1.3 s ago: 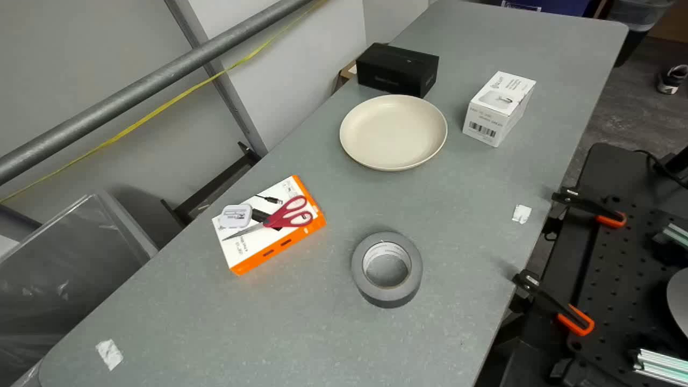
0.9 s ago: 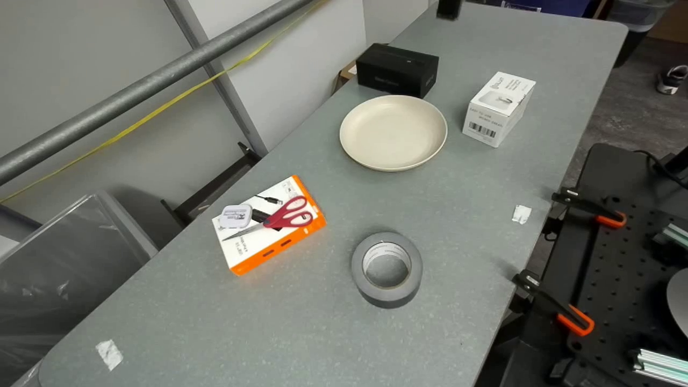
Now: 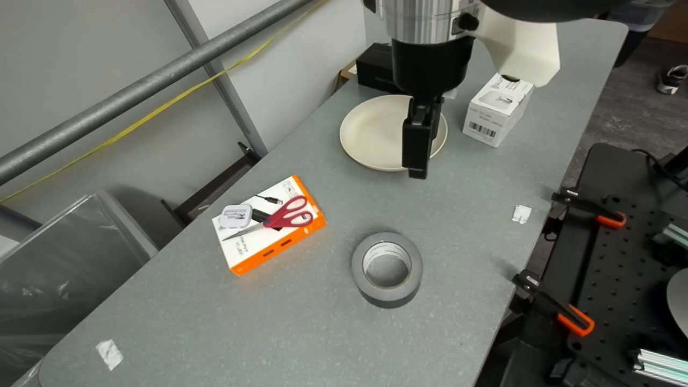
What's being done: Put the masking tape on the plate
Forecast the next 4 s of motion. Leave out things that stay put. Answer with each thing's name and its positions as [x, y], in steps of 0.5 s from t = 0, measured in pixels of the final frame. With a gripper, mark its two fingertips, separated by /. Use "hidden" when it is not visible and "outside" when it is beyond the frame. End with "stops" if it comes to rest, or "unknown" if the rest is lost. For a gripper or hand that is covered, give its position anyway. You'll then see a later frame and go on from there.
gray tape roll: [387, 270] [387, 270] [387, 270] [382, 270] [370, 235] [378, 158] [404, 120] [399, 122] [396, 127]
black robot gripper: [417, 177]/[426, 140] [402, 215]/[410, 177] [387, 251]/[395, 212] [376, 265]/[381, 236] [370, 221]/[373, 212] [387, 150]/[392, 142] [415, 117]/[423, 110] [409, 119]/[420, 111] [398, 125]/[420, 110]

